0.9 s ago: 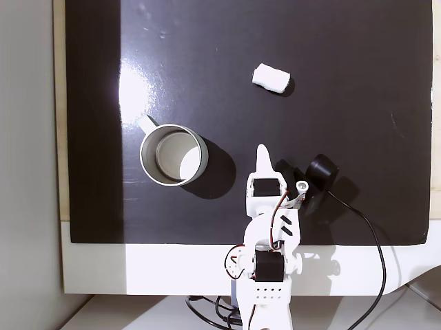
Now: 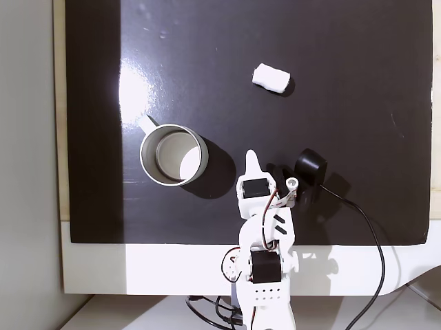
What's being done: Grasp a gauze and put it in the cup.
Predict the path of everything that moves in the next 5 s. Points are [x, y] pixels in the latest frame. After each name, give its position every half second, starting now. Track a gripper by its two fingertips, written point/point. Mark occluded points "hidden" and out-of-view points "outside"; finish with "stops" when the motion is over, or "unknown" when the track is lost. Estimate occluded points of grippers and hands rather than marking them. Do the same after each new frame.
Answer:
white gauze roll: [271, 78] [271, 78] hidden hidden hidden hidden hidden hidden [232, 82] hidden hidden
gripper: [254, 150]/[254, 150] [261, 115]/[261, 114] [270, 100]/[283, 70] [268, 96]/[281, 65] [275, 96]/[286, 72] [278, 87]/[289, 63] [272, 86]/[275, 81] [257, 71]/[259, 66] [252, 77]/[253, 71] [197, 121]/[195, 115] [172, 156]/[169, 151]

